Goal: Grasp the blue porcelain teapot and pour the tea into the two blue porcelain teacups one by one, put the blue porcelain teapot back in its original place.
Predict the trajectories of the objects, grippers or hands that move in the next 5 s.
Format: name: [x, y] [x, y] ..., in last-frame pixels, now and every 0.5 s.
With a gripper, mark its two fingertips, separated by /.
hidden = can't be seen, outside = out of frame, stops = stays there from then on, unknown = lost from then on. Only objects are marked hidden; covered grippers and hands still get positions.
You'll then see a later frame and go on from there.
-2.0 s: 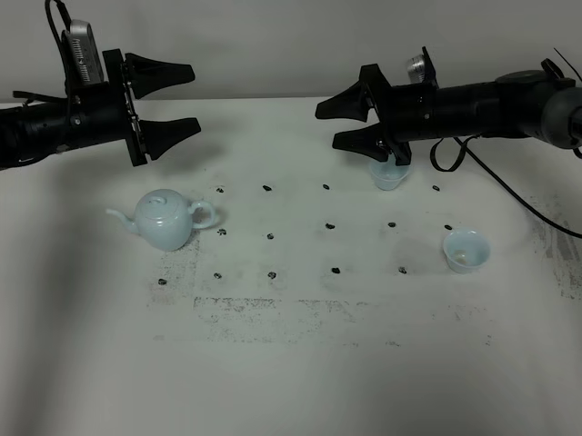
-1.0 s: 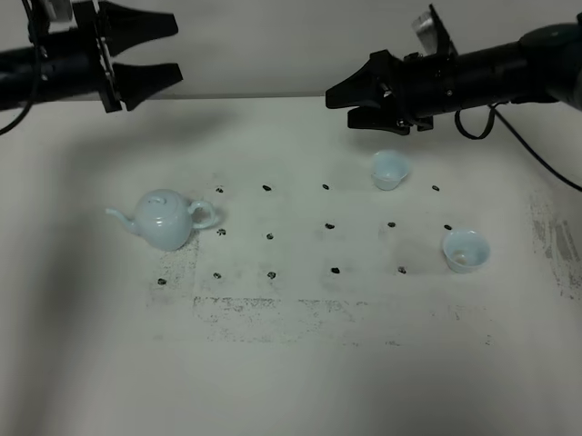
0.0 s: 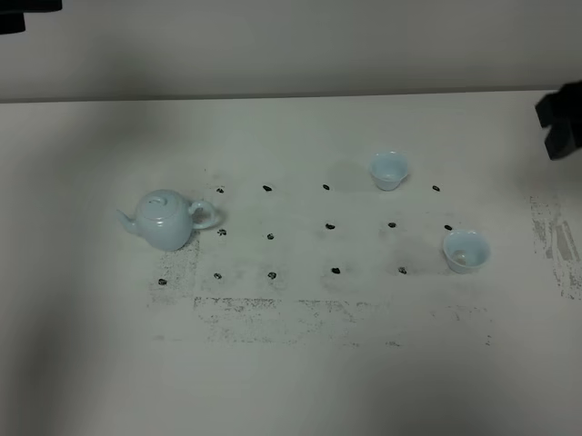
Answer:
left gripper: [61, 2]/[25, 23] [61, 30]/[41, 46] [62, 57]/[57, 69] [62, 73]/[65, 82] [63, 73]/[66, 82] [125, 83]/[126, 93] [234, 107]/[235, 126] [240, 130]/[255, 159] [224, 150]/[249, 178] [192, 167]/[215, 198] [189, 176]/[211, 209]

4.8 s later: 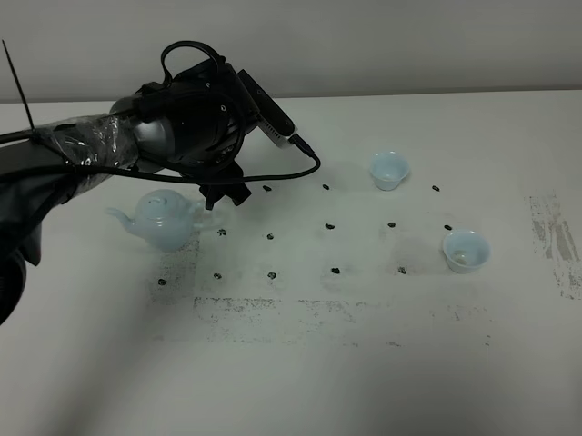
left gripper: [188, 173]/[211, 206] [189, 180]/[211, 214] [184, 186]/[210, 222] [205, 200]/[237, 235] [200, 214]/[244, 259] [190, 241]/[237, 283] [203, 245]/[250, 286] [205, 224]/[254, 270] [195, 243]/[237, 285] [182, 244]/[227, 286] [182, 250]/[228, 292]

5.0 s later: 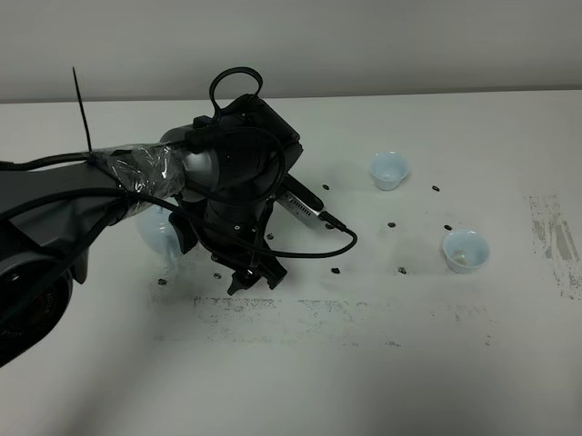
left gripper: [185, 252]/[230, 293] [173, 280]/[220, 322] [189, 246]/[239, 292] [156, 254]/[203, 300] [131, 262]/[177, 308] [146, 273]/[192, 318] [161, 284]/[205, 329] [150, 286]/[194, 330] [135, 283]/[180, 326] [135, 277]/[178, 321] [135, 272]/[177, 316]

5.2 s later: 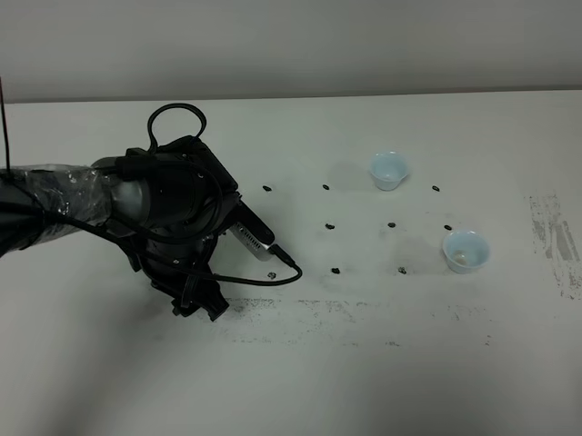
left gripper: [135, 270]/[176, 314] [113, 269]/[156, 312] [95, 264]/[144, 303] [69, 252]/[124, 282] [93, 268]/[139, 296] [106, 259]/[151, 291] [106, 251]/[152, 282] [105, 244]/[153, 274] [104, 236]/[154, 266] stops

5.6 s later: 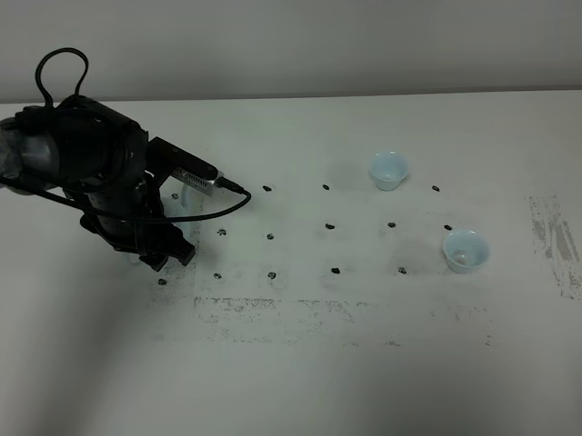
blue porcelain teapot: [163, 225] [163, 225] [163, 225] [163, 225] [163, 225] [164, 223] [165, 218] [167, 211] [178, 161] [212, 117] [262, 105]
left gripper: [105, 237]/[155, 266] [110, 239]/[151, 264] [115, 241]/[148, 262] [123, 246]/[142, 258] [129, 249]/[139, 256] [131, 247]/[137, 251] [131, 240]/[137, 245] [131, 232]/[137, 237] [141, 177]/[148, 182] [172, 125]/[178, 131] [222, 106]/[227, 113]

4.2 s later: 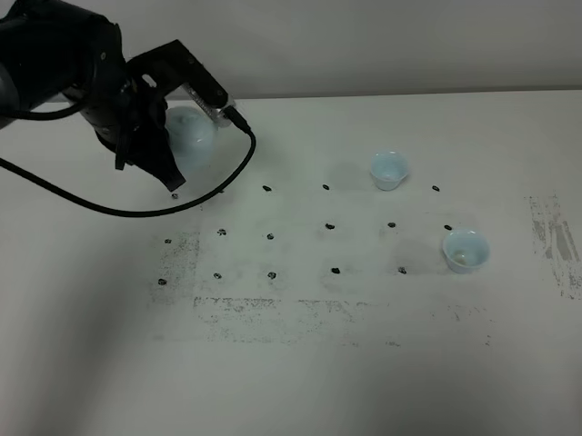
blue porcelain teapot: [186, 137] [235, 101] [288, 109] [317, 104] [332, 122] [338, 128] [341, 127] [344, 125] [345, 123] stops
left gripper: [149, 149]/[156, 154] [194, 105]/[199, 112] [248, 107]/[252, 114] [278, 97]/[280, 104] [294, 111]/[294, 118] [302, 114]/[301, 121] [307, 109]/[305, 116] [312, 102]/[309, 108] [316, 96]/[311, 103] [320, 91]/[315, 97] [322, 89]/[317, 95]

